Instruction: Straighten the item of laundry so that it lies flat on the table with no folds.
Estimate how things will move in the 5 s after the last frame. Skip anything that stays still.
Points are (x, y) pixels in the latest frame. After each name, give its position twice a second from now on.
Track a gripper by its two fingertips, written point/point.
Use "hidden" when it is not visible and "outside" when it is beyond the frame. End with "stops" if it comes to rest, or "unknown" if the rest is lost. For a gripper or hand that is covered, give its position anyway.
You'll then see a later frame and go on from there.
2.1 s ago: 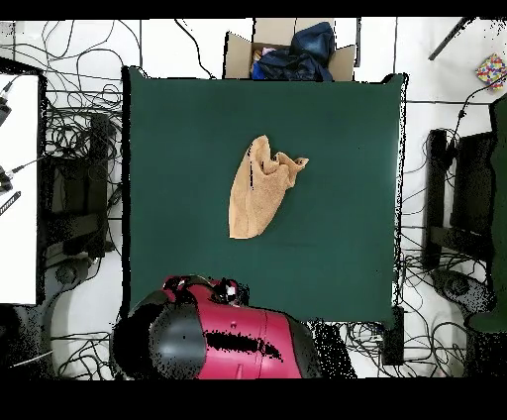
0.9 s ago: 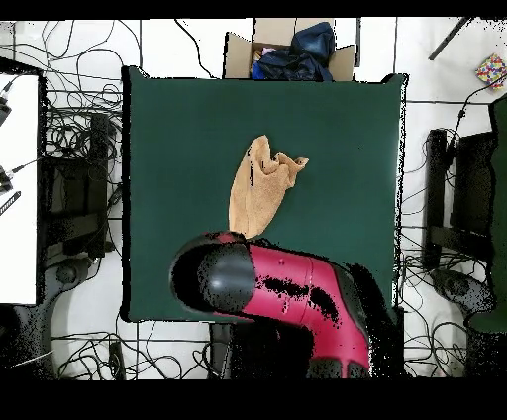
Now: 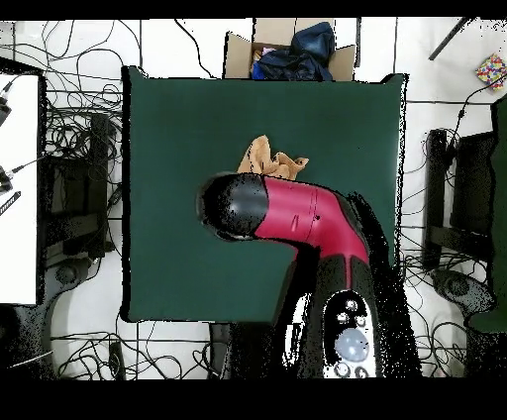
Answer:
gripper: (239, 204)/(256, 206) (242, 185)/(259, 186) (244, 175)/(261, 176) (253, 173)/(269, 175) (271, 171)/(287, 173) (273, 169)/(288, 170) (269, 164)/(284, 165) (264, 163)/(279, 164) (266, 164)/(281, 165) (268, 166)/(282, 167) (274, 171)/(289, 173)

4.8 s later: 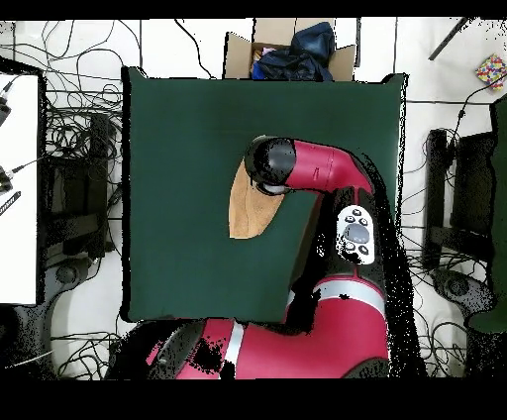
gripper: (273, 170)/(288, 172) (278, 172)/(293, 174) (281, 169)/(296, 173) (279, 166)/(294, 169) (285, 158)/(299, 162) (289, 155)/(303, 160) (289, 156)/(303, 161) (294, 157)/(308, 162) (297, 158)/(311, 163) (296, 164)/(310, 170) (294, 169)/(307, 174)

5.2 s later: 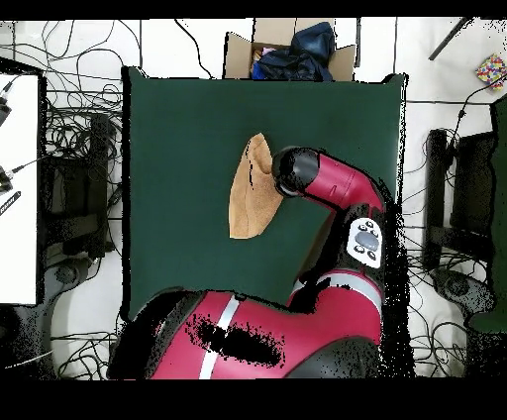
tan towel: (260, 188) (260, 188) (256, 188) (254, 188) (254, 188) (254, 188) (252, 185) (253, 182) (255, 176) (254, 163) (246, 134)
gripper: (294, 170)/(307, 176) (292, 170)/(304, 176) (287, 169)/(300, 175) (289, 170)/(294, 172) (291, 171)/(291, 171) (289, 168)/(289, 168) (283, 163)/(283, 163) (279, 159)/(279, 159) (263, 163)/(263, 163) (257, 144)/(257, 144) (247, 102)/(247, 102)

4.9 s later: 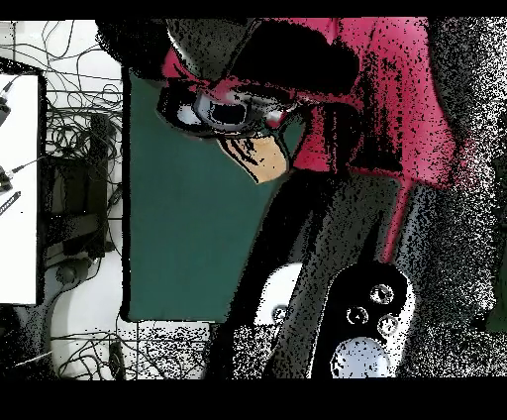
tan towel: (249, 141) (234, 105) (230, 98) (236, 90) (248, 113) (251, 117) (247, 120) hidden (252, 175) (252, 177) (244, 164)
gripper: (250, 112)/(250, 112) (238, 80)/(238, 80) (238, 73)/(238, 73) (242, 68)/(242, 68) (257, 82)/(257, 82) (270, 111)/(270, 111) (274, 142)/(274, 142) (275, 166)/(275, 166) (272, 191)/(272, 191) (265, 176)/(265, 176) (244, 150)/(244, 150)

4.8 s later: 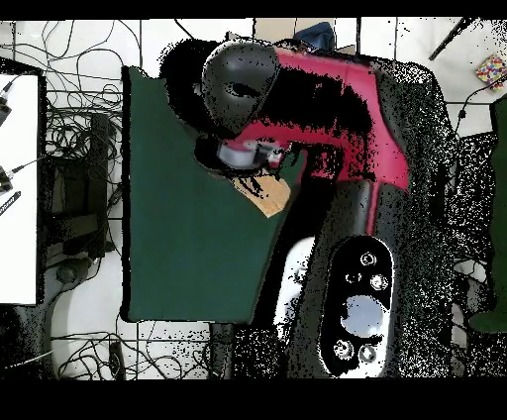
tan towel: (251, 174) (234, 149) (213, 110) (201, 91) (201, 90) (212, 92) (226, 91) (231, 99) (231, 116) (230, 136) (242, 158)
gripper: (249, 157)/(249, 157) (231, 121)/(231, 121) (210, 81)/(210, 81) (202, 69)/(202, 69) (200, 68)/(200, 68) (213, 51)/(213, 51) (238, 64)/(238, 64) (259, 116)/(259, 116) (262, 149)/(262, 149) (257, 171)/(257, 171) (257, 203)/(257, 203)

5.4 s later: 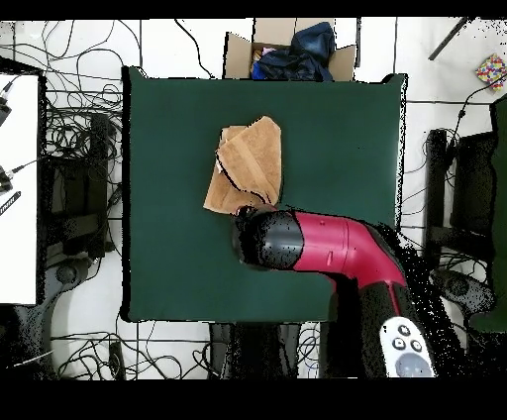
tan towel: (246, 172) (251, 191) (258, 207) (262, 217) (265, 221) stops
gripper: (266, 219)/(266, 219) (275, 238)/(275, 238) (283, 255)/(283, 255) (280, 264)/(280, 264) (268, 269)/(285, 272) (266, 270)/(284, 272) (243, 251)/(260, 252) (221, 229)/(239, 228) (227, 213)/(244, 212) (232, 209)/(248, 209) (230, 208)/(245, 207)

